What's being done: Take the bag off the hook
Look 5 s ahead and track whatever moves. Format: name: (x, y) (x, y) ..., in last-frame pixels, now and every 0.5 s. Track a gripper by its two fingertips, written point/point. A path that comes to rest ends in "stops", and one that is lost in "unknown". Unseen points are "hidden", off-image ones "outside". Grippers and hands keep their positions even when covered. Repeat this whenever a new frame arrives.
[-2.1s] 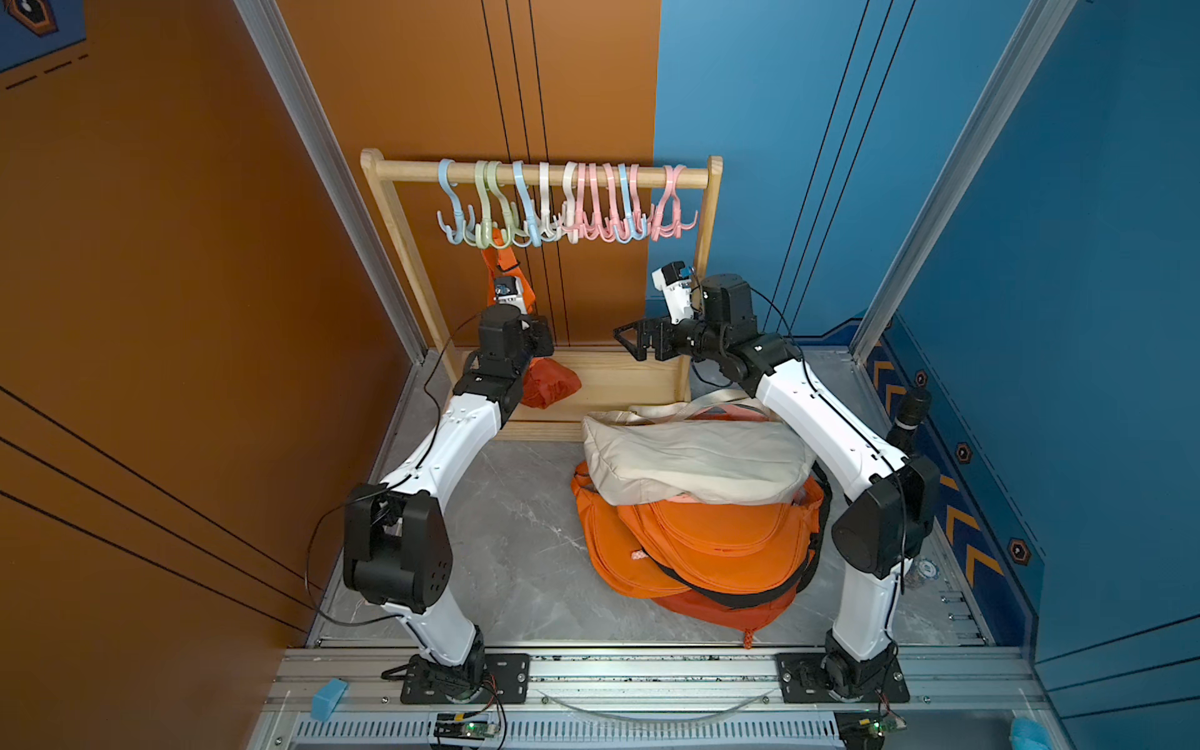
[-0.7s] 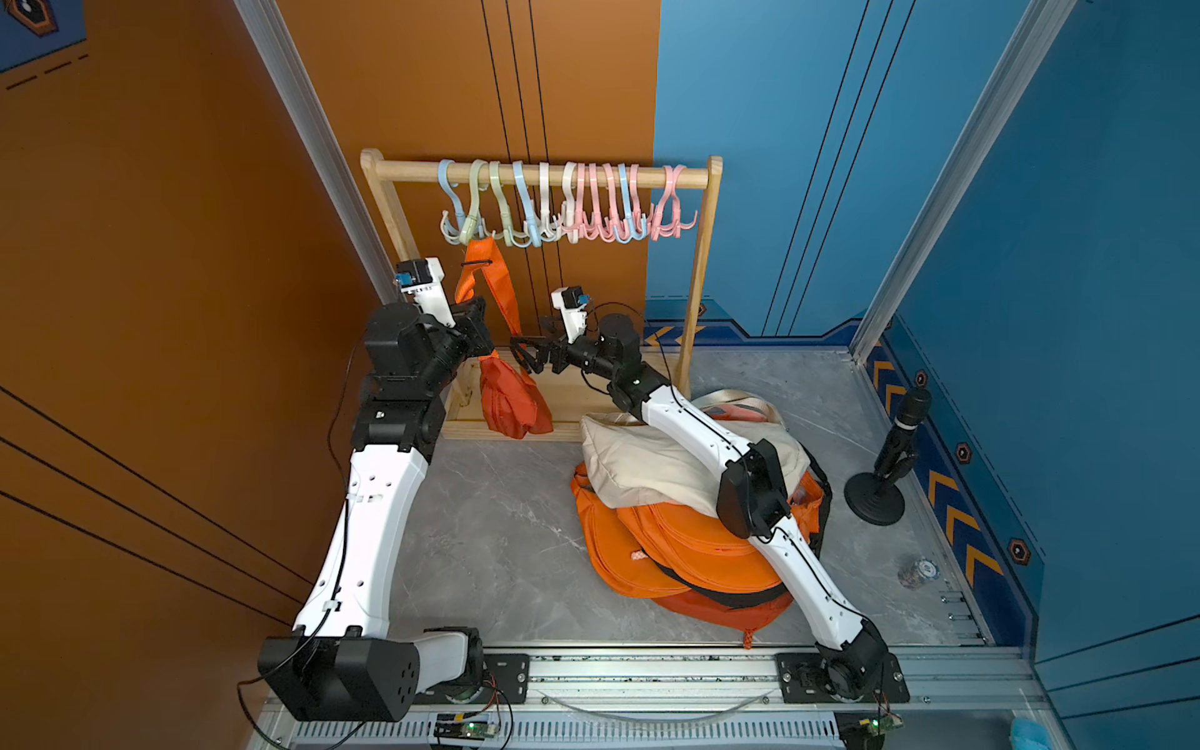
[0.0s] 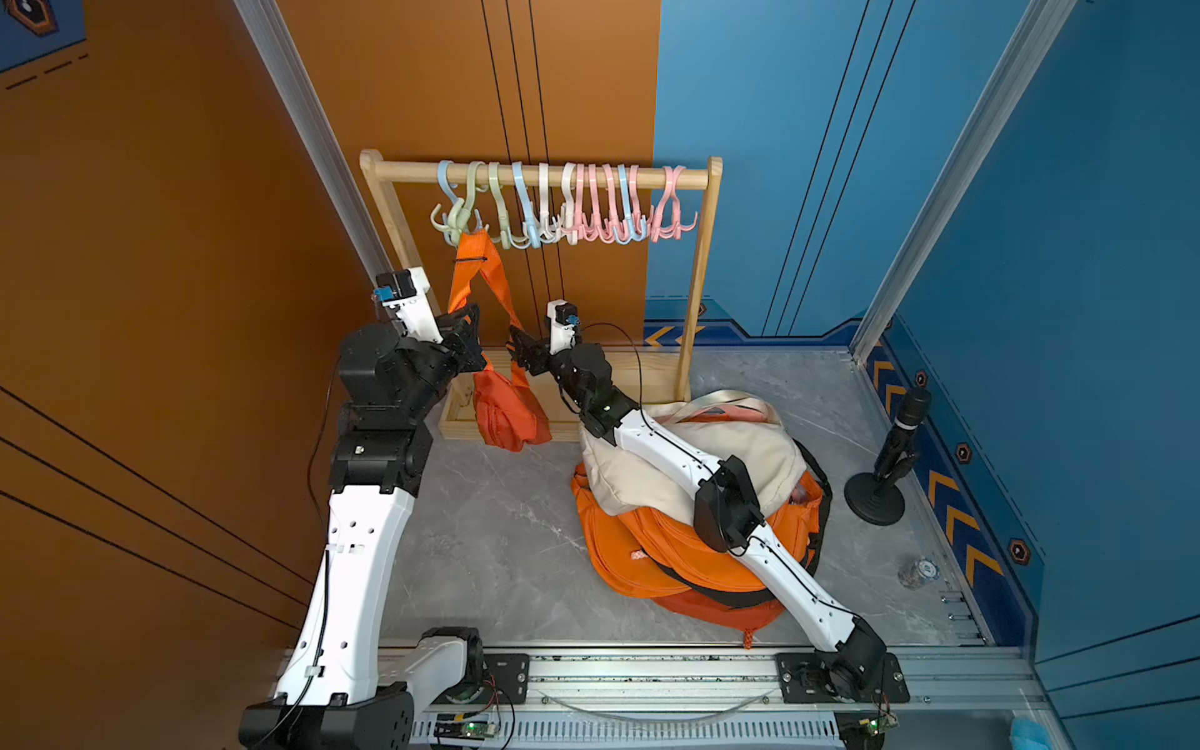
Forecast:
red-orange sling bag with orange strap: (501, 362) (510, 364) (515, 359) (520, 346) (513, 327) (514, 309) (516, 306) (516, 296) (493, 287) (520, 291) (529, 289)
left gripper: (457, 315)/(476, 307) (463, 321)/(476, 315) (465, 320)/(479, 315) (465, 297)/(480, 291) (459, 245)/(474, 240) (450, 204)/(463, 200) (433, 191)/(446, 186) (452, 182)/(463, 176) (463, 129)/(474, 124) (470, 149)/(481, 144) (484, 156)/(495, 152)
right gripper: (510, 330)/(518, 356) (525, 319)/(531, 336) (538, 307)/(539, 322) (549, 291)/(546, 307) (554, 278)/(551, 296) (564, 269)/(561, 288) (582, 275)/(575, 296) (568, 283)/(564, 306) (551, 298)/(542, 322) (566, 294)/(559, 318) (565, 301)/(562, 326)

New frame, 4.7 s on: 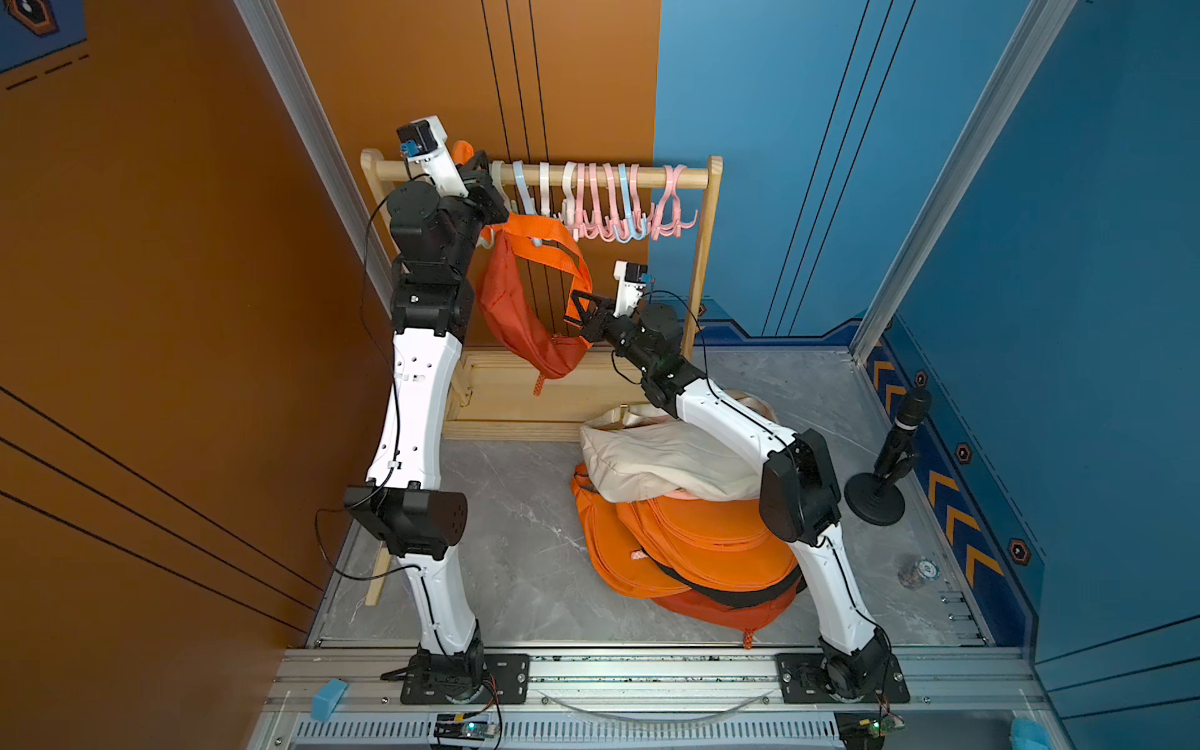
red-orange sling bag with orange strap: (531, 292) (529, 287) (548, 279) (563, 292) (583, 337) (642, 383) (690, 416) (732, 444) (740, 448) (728, 441) (720, 443)
left gripper: (472, 157)/(484, 152) (491, 156)/(503, 152) (557, 143)/(565, 147) (551, 154)/(558, 160) (546, 207)/(552, 214) (580, 306)/(586, 314) (607, 355)/(614, 364) (631, 387)/(642, 399) (635, 397)/(646, 407) (627, 405)/(639, 410) (623, 418)/(639, 423)
right gripper: (572, 292)/(566, 317) (561, 307)/(559, 332) (567, 314)/(567, 340) (595, 307)/(594, 334) (635, 288)/(626, 317) (732, 288)/(710, 315) (802, 323)/(776, 345) (852, 367)/(830, 388) (845, 392)/(827, 412) (803, 395)/(791, 418) (777, 393)/(771, 419)

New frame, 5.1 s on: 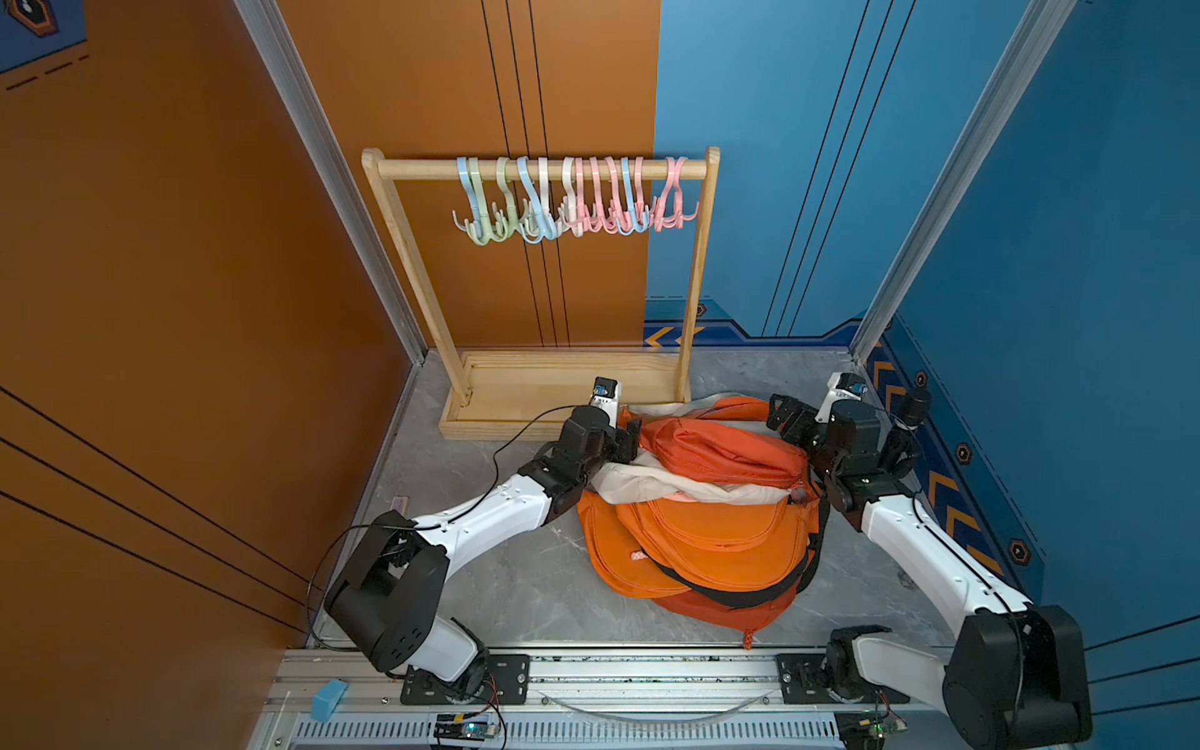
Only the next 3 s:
left gripper: (621, 416)/(639, 422) (571, 425)/(606, 423) (511, 413)/(564, 407) (457, 403)/(525, 394) (482, 431)/(520, 431) (482, 453)/(525, 453) (472, 465)/(527, 463)
right gripper: (774, 396)/(769, 422) (775, 404)/(767, 438) (792, 401)/(780, 442) (809, 400)/(794, 447) (819, 439)/(812, 460) (811, 457)/(821, 464) (799, 469)/(827, 465)

